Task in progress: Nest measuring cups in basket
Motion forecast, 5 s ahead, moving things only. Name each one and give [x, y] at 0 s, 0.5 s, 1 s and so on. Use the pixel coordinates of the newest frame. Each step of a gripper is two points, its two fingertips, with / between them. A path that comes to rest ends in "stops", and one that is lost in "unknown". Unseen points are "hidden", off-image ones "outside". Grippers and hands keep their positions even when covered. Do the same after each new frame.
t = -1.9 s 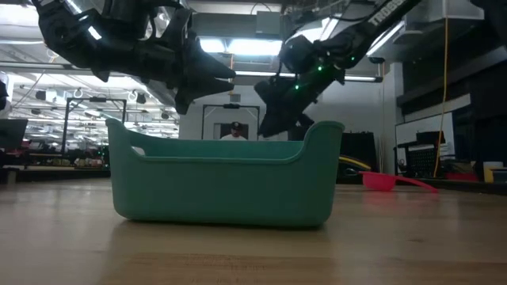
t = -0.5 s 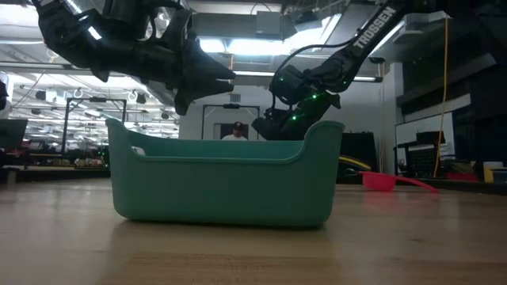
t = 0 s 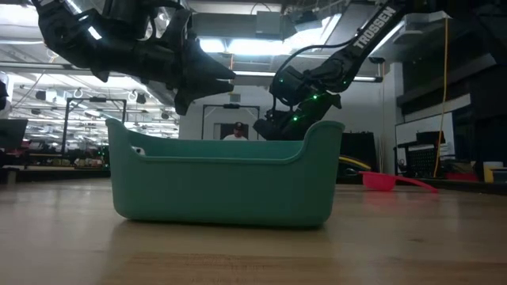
orange measuring cup: hidden hidden hidden [314, 68] [327, 52] [327, 84] [320, 127] [317, 142] [317, 148] [318, 150] [319, 153]
robot's right gripper: [266, 174]/[270, 176] [267, 174]/[268, 174] [267, 152]/[268, 152] [306, 74]/[306, 75] [328, 39]/[328, 39] [311, 96]/[312, 97] [305, 138]/[305, 139] [305, 144]/[305, 145] [304, 143]/[306, 145] [306, 144]/[308, 146] [312, 118]/[313, 121]

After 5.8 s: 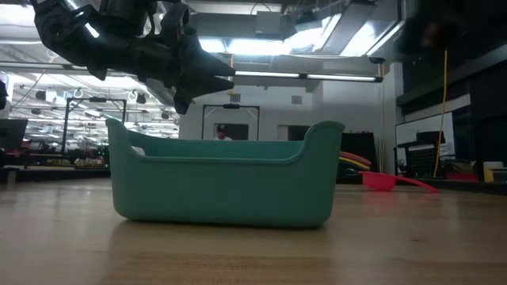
blue measuring cup: hidden hidden hidden hidden hidden hidden hidden hidden [327, 108] [291, 86] [255, 64]
robot's left gripper: [234, 84]/[235, 74] [234, 84]/[235, 74] [234, 84]/[235, 74] [234, 84]/[235, 74] [234, 84]/[235, 74] [234, 84]/[235, 74] [234, 84]/[235, 74] [234, 84]/[235, 73] [236, 76]/[237, 65] [235, 68]/[238, 61] [226, 54]/[231, 51]
robot's right gripper: [505, 17]/[494, 32] outside outside outside outside outside outside outside [338, 115]/[338, 116] [271, 81]/[272, 81] [264, 74]/[265, 74]

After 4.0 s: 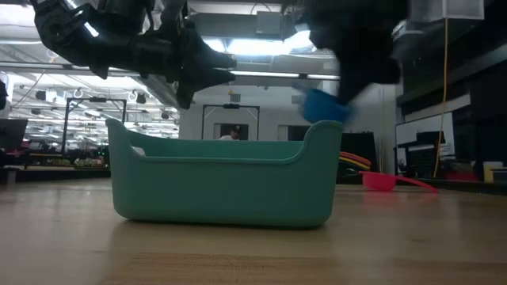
blue measuring cup: [327, 108] [291, 86] [255, 64] [248, 54] [242, 41] [242, 40] [241, 38] [239, 39] [235, 45] hidden hidden
robot's left gripper: [236, 76]/[237, 65] [235, 68]/[238, 61] [226, 54]/[231, 51] [229, 46]/[234, 43] [225, 40]/[232, 37] [221, 41]/[228, 39] [224, 39]/[231, 37] [220, 42]/[227, 40] [219, 45]/[223, 44] [223, 45]/[223, 45] [224, 63]/[226, 63]
robot's right gripper: [338, 115]/[338, 116] [271, 81]/[272, 81] [264, 74]/[265, 74] [257, 64]/[259, 65] [252, 51]/[253, 52] [249, 49]/[251, 50] [248, 46]/[249, 47] [244, 43]/[245, 44] [240, 39]/[242, 40] [236, 35]/[238, 37] [236, 46]/[238, 48]

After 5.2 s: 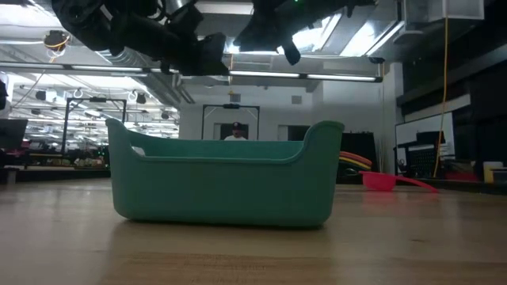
blue measuring cup: hidden hidden hidden hidden hidden hidden hidden hidden hidden [263, 46] [255, 2]
robot's left gripper: [222, 71]/[228, 70] [217, 109]/[224, 105] [185, 148]/[188, 148] [182, 166]/[182, 170] [180, 179]/[181, 183] [182, 179]/[183, 183] [182, 180]/[182, 183] [186, 180]/[188, 181] [225, 145]/[227, 139] [251, 62]/[249, 52] [252, 18]/[246, 5]
robot's right gripper: [234, 46]/[239, 51] [240, 63]/[249, 73] [241, 65]/[250, 75] [243, 68]/[251, 77] [243, 68]/[251, 77] [243, 68]/[251, 77] [243, 68]/[251, 77] [255, 75]/[262, 82] [313, 60]/[318, 64] [316, 30]/[319, 37] outside/[294, 8]

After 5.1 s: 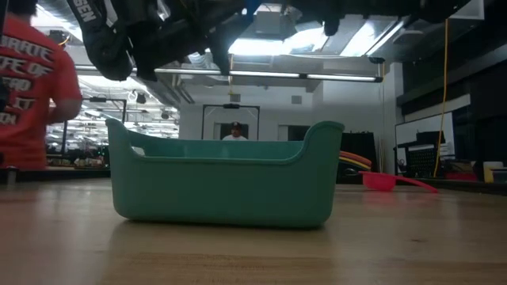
blue measuring cup: [254, 1] [254, 1] [254, 1] [254, 1] [254, 1] [254, 1] [254, 1] [276, 6] [294, 13] [303, 47] [308, 105]
robot's left gripper: [252, 15]/[247, 3] [253, 12]/outside [253, 12]/outside [253, 13]/[248, 1] [254, 15]/[249, 3] [254, 15]/[249, 3] [254, 16]/[249, 3] [259, 36]/[254, 20] [259, 76]/[256, 61] [258, 84]/[256, 70] [258, 84]/[256, 70]
robot's right gripper: outside/[289, 2] outside outside outside outside outside outside outside [305, 8]/[305, 8] [302, 50]/[302, 50] [308, 110]/[309, 110]

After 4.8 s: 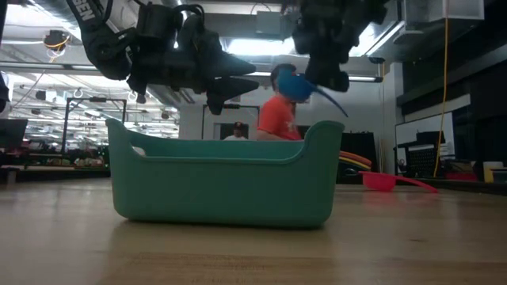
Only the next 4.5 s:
blue measuring cup: [304, 89] [315, 128] [316, 138] [317, 141] [320, 147] [322, 156] stops
robot's right gripper: [304, 92]/[304, 92] [315, 130]/[315, 131] [315, 137]/[316, 137] [317, 139]/[317, 140] [317, 138]/[318, 140] [317, 137]/[318, 141] [335, 128]/[336, 129] [366, 152]/[366, 152] [381, 173]/[380, 173] [377, 174]/[376, 175]

